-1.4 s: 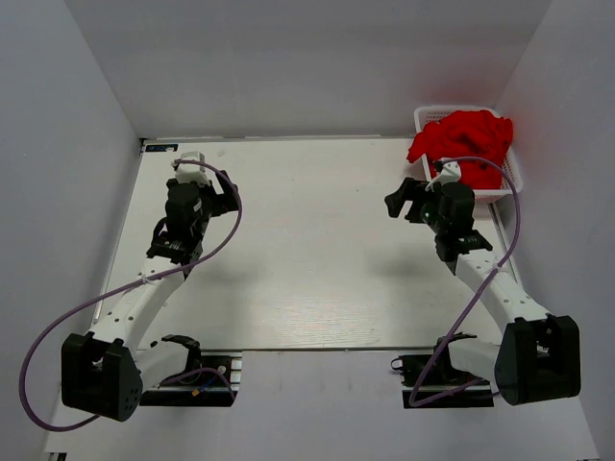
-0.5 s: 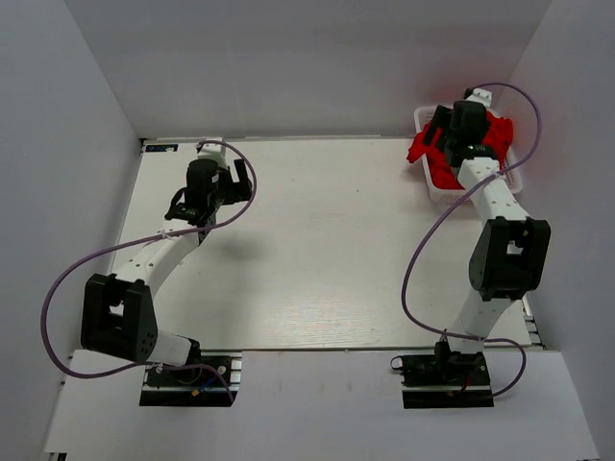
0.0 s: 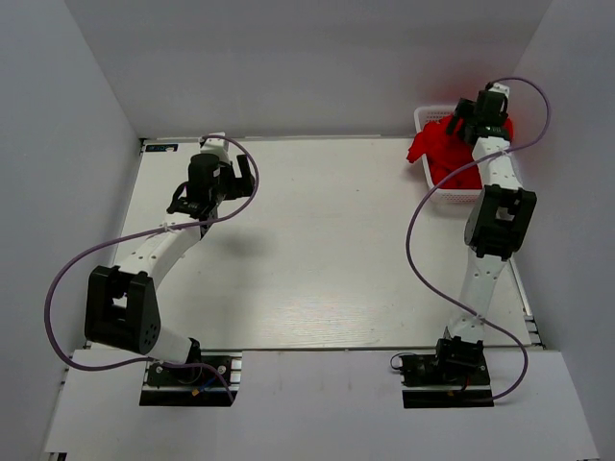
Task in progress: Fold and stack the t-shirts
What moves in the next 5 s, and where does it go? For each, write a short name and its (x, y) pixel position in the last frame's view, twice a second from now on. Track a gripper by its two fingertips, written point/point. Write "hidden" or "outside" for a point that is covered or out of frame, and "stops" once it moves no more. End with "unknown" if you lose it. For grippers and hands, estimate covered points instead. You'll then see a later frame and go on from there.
red t-shirt: (461, 146) (448, 128) (435, 109) (404, 99) (320, 138) (309, 203) (307, 213) (307, 213) (307, 213) (309, 213) (303, 195)
robot's left gripper: (223, 181)/(253, 179) (226, 183)/(255, 181) (226, 183)/(255, 182) (223, 184)/(253, 182) (207, 193)/(238, 188) (212, 215)/(242, 208) (231, 211)/(257, 204) (234, 217)/(261, 213) (259, 211)/(259, 211) (253, 223)/(253, 223) (247, 180)/(247, 180)
robot's right gripper: (453, 128)/(478, 137) (464, 128)/(464, 128) (482, 56)/(482, 56) (422, 22)/(422, 22) (344, 81)/(344, 81) (341, 179)/(361, 177) (347, 222)/(372, 219) (350, 234)/(374, 234) (350, 233)/(374, 231) (342, 239)/(354, 235) (353, 209)/(353, 209)

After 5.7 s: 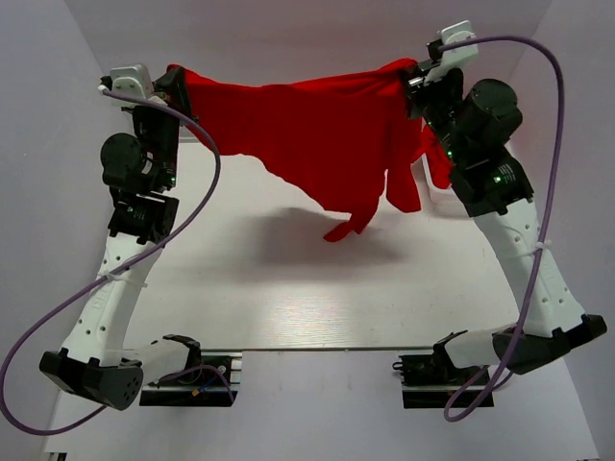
red t-shirt: (315, 137) (308, 158) (307, 175) (307, 192) (307, 205) (307, 205) (301, 214) (285, 237) (281, 241) stops
robot's left gripper: (177, 65)/(177, 65) (213, 38)/(213, 38) (194, 20)/(194, 20) (198, 220)/(227, 211) (219, 190)/(249, 184) (246, 172)/(272, 171) (230, 205)/(256, 202) (207, 264)/(236, 255) (214, 176)/(243, 171) (223, 182)/(249, 185) (233, 184)/(242, 185)
robot's right gripper: (403, 67)/(403, 67) (371, 49)/(371, 49) (380, 37)/(380, 37) (350, 207)/(368, 192) (356, 193)/(382, 184) (350, 208)/(375, 207) (340, 217)/(362, 217) (319, 234)/(340, 228) (329, 178)/(355, 174) (353, 182)/(378, 181) (353, 193)/(369, 192)

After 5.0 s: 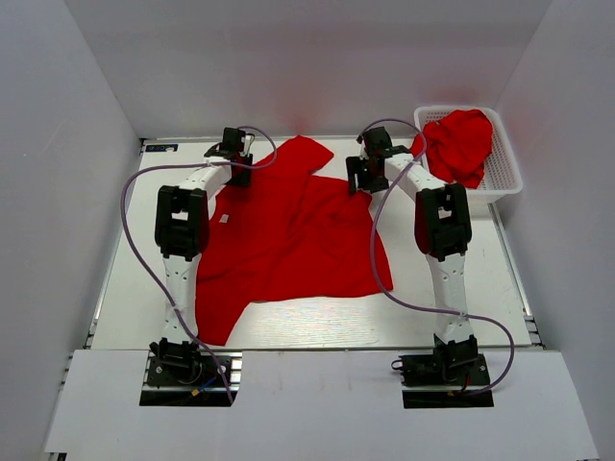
red t-shirt: (281, 241) (285, 236) (291, 224) (294, 216) (294, 216) (294, 224) (293, 240) stops
robot's left gripper: (231, 184)/(243, 185) (229, 181)/(229, 181) (221, 170)/(221, 170) (207, 163)/(232, 158) (217, 194)/(242, 188) (218, 225)/(243, 218) (214, 228)/(240, 219) (232, 171)/(255, 166) (242, 170)/(263, 166) stops
robot's right gripper: (351, 193)/(370, 192) (364, 185)/(364, 185) (359, 150)/(359, 150) (353, 156)/(377, 150) (352, 191)/(376, 191) (359, 219)/(383, 224) (367, 225)/(392, 229) (351, 167)/(375, 170) (348, 172)/(370, 175) (352, 172)/(375, 175) (366, 175)/(388, 178)

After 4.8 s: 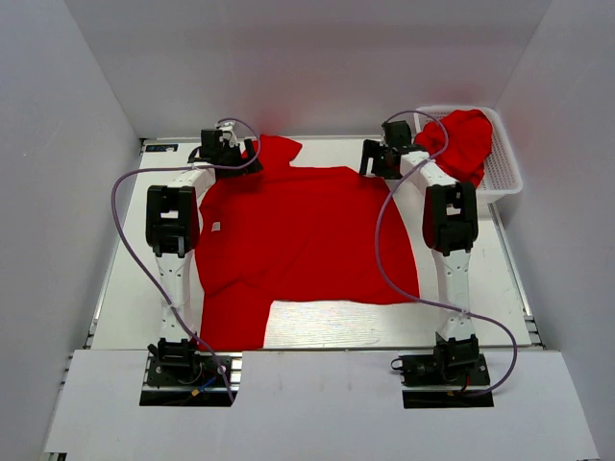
red t-shirt: (293, 240) (293, 240) (294, 239) (295, 238) (295, 238) (295, 234) (294, 217) stops
robot's left gripper: (238, 172)/(260, 169) (238, 173)/(260, 169) (235, 174)/(258, 170) (234, 174)/(256, 169) (234, 173)/(256, 168) (235, 163)/(256, 157) (238, 148)/(258, 142) (220, 159)/(245, 150) (206, 290)/(233, 272) (208, 329)/(233, 309) (213, 332)/(231, 318)
robot's right gripper: (362, 173)/(385, 177) (373, 180)/(379, 180) (388, 177)/(388, 177) (388, 169)/(407, 173) (354, 167)/(378, 169) (351, 173)/(374, 177) (348, 158)/(370, 159) (352, 147)/(378, 144) (384, 216)/(413, 222) stops

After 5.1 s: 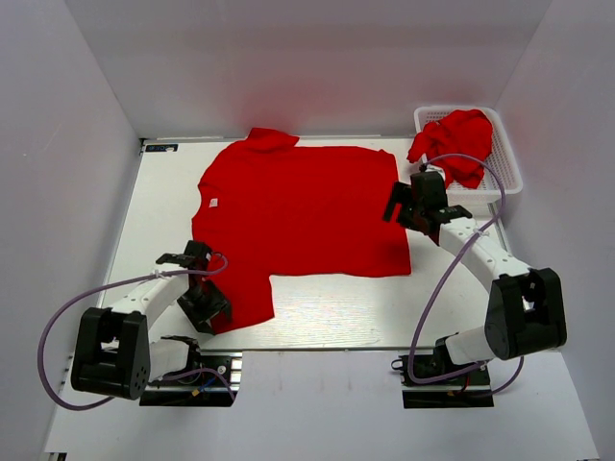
red t-shirt: (294, 217) (294, 217) (294, 216) (296, 212) (297, 208) (298, 200) (298, 190) (296, 187) (295, 186) (293, 193) (290, 216)
robot's left gripper: (215, 332)/(230, 320) (223, 324)/(223, 324) (226, 312)/(226, 312) (238, 283)/(238, 283) (248, 236)/(248, 236) (248, 194)/(248, 194) (244, 158)/(244, 158) (234, 153)/(234, 153) (221, 148)/(244, 145) (214, 166)/(238, 160) (220, 217)/(242, 207)
robot's right gripper: (387, 215)/(414, 223) (388, 247)/(416, 255) (384, 267)/(410, 277) (396, 268)/(396, 268) (393, 247)/(393, 247) (390, 223)/(390, 223) (393, 200)/(393, 200) (395, 189)/(395, 189) (382, 176)/(407, 184) (363, 190)/(388, 195) (365, 210)/(388, 216)

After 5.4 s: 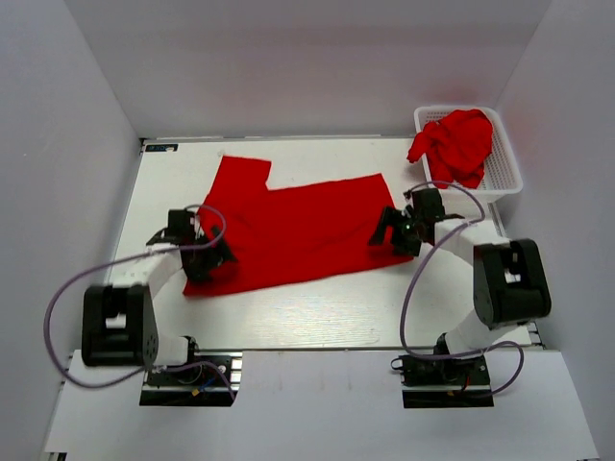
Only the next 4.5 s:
red t-shirt: (288, 232) (285, 248) (284, 249) (284, 249) (284, 249) (284, 249) (286, 247) (287, 246) (292, 247) (297, 253)
robot's left gripper: (211, 277)/(236, 261) (194, 210)/(220, 195) (201, 171)/(226, 163) (208, 173)/(230, 169) (224, 172)/(224, 172) (222, 176)/(222, 176) (223, 178)/(223, 178) (224, 175)/(224, 175) (223, 195)/(223, 195) (222, 241)/(222, 241)
robot's right gripper: (369, 245)/(392, 253) (365, 206)/(390, 210) (365, 168)/(390, 170) (367, 163)/(392, 163) (367, 169)/(392, 170) (362, 180)/(387, 181) (364, 187)/(382, 188) (371, 187)/(371, 187) stops

